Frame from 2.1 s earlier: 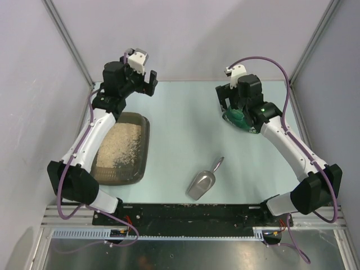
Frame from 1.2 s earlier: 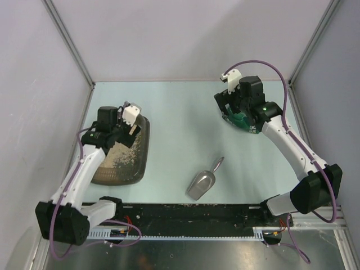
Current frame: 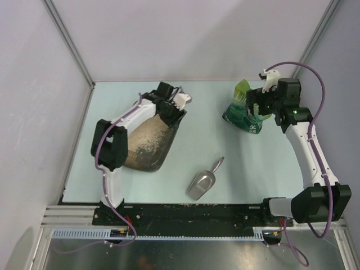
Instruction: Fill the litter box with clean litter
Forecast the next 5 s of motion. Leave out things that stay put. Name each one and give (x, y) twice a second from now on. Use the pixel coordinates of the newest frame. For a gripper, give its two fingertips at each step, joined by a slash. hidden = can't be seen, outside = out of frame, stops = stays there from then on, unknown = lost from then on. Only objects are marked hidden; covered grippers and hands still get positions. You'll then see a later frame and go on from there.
brown litter box: (148, 136) (168, 128) (168, 128) (170, 124) (177, 118) (184, 112) (191, 106) stops
green litter bag: (246, 110) (246, 110) (246, 110) (246, 110) (247, 110) (247, 110) (248, 110) (253, 118) (257, 127) (221, 140) (193, 140)
black bag clip: hidden (262, 105) (262, 105) (262, 105) (262, 105) (262, 105) (262, 105) (267, 115) (271, 126) (235, 137) (207, 130)
robot's left gripper: (172, 122)/(178, 128) (198, 115)/(201, 124) (188, 126)/(193, 135) (186, 133)/(186, 136) (193, 122)/(193, 123) (196, 111)/(196, 126) (182, 114)/(187, 131) (176, 121)/(182, 137) (177, 121)/(182, 137) (167, 125)/(173, 142) (153, 132)/(160, 150)
robot's right gripper: (246, 107)/(265, 102) (261, 109)/(281, 108) (260, 110)/(279, 110) (260, 111)/(278, 111) (262, 115)/(282, 114) (255, 114)/(272, 105) (246, 105)/(257, 94) (249, 98)/(249, 98) (254, 120)/(254, 120) (215, 131)/(215, 131) (184, 130)/(184, 130)

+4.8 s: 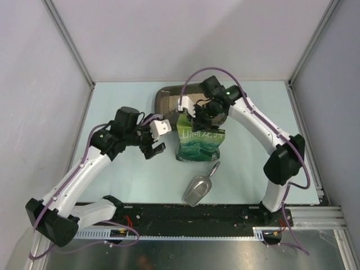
green litter bag: (199, 140) (180, 141) (179, 141) (179, 141) (179, 142) (179, 142) (179, 142) (179, 142) (179, 141) stops
black bag clip: (214, 131) (192, 129) (192, 129) (192, 129) (192, 129) (192, 129) (201, 125) (217, 117) (250, 127) (249, 147) (250, 152)
robot's left gripper: (156, 132)/(163, 150) (151, 132)/(157, 151) (160, 128)/(165, 146) (169, 126)/(170, 136) (169, 134)/(169, 134) (170, 135)/(170, 135) (170, 134)/(170, 134) (171, 131)/(172, 136) (169, 115)/(175, 127) (147, 109)/(159, 113) (157, 124)/(165, 122)
robot's right gripper: (193, 131)/(193, 131) (170, 130)/(170, 127) (199, 109)/(207, 94) (202, 129)/(206, 115) (197, 136)/(197, 121) (192, 136)/(191, 125) (191, 130)/(191, 127) (199, 122)/(199, 122) (255, 128)/(255, 128) (252, 144)/(252, 144) (251, 147)/(259, 151)

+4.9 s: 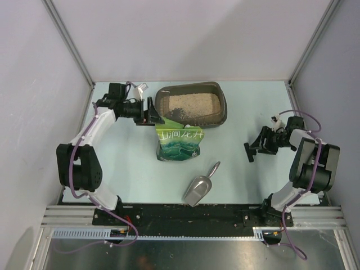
robot's left gripper: (156, 124)/(164, 122) (167, 121)/(168, 120) (167, 116)/(167, 116) (167, 114)/(167, 114) (164, 106)/(167, 109) (171, 113)/(174, 119) (170, 116)/(170, 116) (170, 118)/(170, 118) stops
robot's right gripper: (250, 147)/(258, 151) (236, 125)/(247, 124) (198, 122)/(205, 115) (179, 119)/(183, 112) (175, 110)/(175, 110) (174, 110)/(174, 110) (177, 99)/(190, 88) (190, 116)/(205, 110) (189, 121)/(203, 115) (184, 123)/(200, 117) (184, 121)/(201, 114)

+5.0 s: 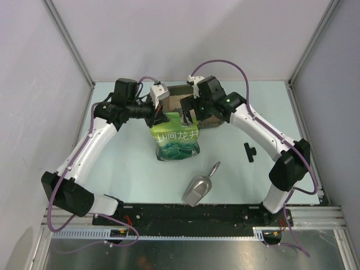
green litter bag: (176, 136) (176, 136) (176, 136) (176, 136) (176, 137) (177, 138) (178, 138) (178, 135) (180, 133) (186, 131) (187, 131)
robot's left gripper: (170, 119)/(170, 119) (170, 120)/(170, 120) (170, 120)/(170, 120) (170, 120)/(170, 120) (170, 120)/(170, 120) (172, 122)/(172, 122) (175, 124)/(175, 124) (171, 116)/(171, 116) (177, 112)/(177, 112) (180, 100)/(183, 107) (165, 111)/(173, 126)
robot's right gripper: (185, 121)/(202, 113) (192, 120)/(209, 110) (190, 117)/(207, 108) (184, 124)/(201, 116) (189, 126)/(206, 116) (195, 129)/(212, 120) (204, 130)/(204, 130) (197, 117)/(197, 117) (202, 113)/(202, 113) (207, 109)/(215, 106) (223, 129)/(232, 115)

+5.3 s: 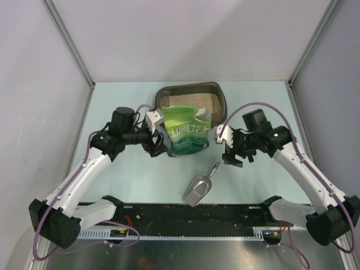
metal scoop: (201, 186) (201, 186) (200, 177) (193, 157) (187, 143) (188, 137) (190, 134) (190, 132) (192, 125) (201, 109) (209, 102)
robot's left gripper: (161, 136)/(170, 148) (158, 140)/(167, 153) (162, 139)/(169, 151) (190, 120)/(192, 136) (190, 120)/(191, 132) (190, 124)/(190, 128) (191, 120)/(192, 131) (191, 124)/(191, 124) (189, 121)/(189, 121) (199, 96)/(199, 96) (207, 93)/(207, 93)
robot's right gripper: (224, 163)/(225, 145) (218, 174)/(211, 163) (217, 166)/(216, 165) (211, 143)/(210, 140) (210, 138)/(210, 135) (211, 135)/(211, 132) (214, 132)/(214, 129) (214, 132)/(214, 128) (216, 96)/(229, 83) (228, 85)/(237, 86) (225, 87)/(229, 87)

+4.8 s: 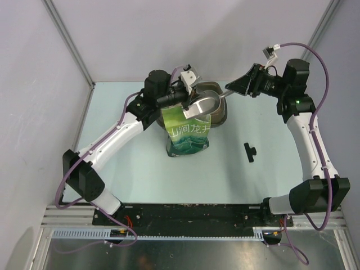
green litter bag: (187, 131) (187, 131) (187, 131) (187, 131) (188, 131) (188, 132) (189, 132) (188, 134) (181, 133) (177, 135) (179, 135)
metal scoop: (208, 102) (211, 100) (220, 97) (229, 87) (222, 96) (215, 104) (213, 111) (206, 116) (195, 112) (190, 116) hidden
robot's left gripper: (205, 94)/(205, 94) (209, 90)/(209, 90) (205, 84)/(214, 99) (174, 92)/(184, 110) (177, 110)/(181, 119) (180, 117)/(180, 117) (180, 117)/(180, 117) (181, 122)/(181, 122) (171, 118)/(171, 118) (168, 119)/(168, 119) (172, 119)/(172, 119)
robot's right gripper: (226, 86)/(231, 86) (226, 87)/(228, 87) (236, 85)/(237, 85) (242, 77)/(245, 76) (225, 83)/(228, 81) (221, 94)/(224, 92) (219, 101)/(222, 97) (207, 109)/(209, 106) (195, 101)/(199, 100) (189, 108)/(193, 106) (190, 117)/(193, 115)

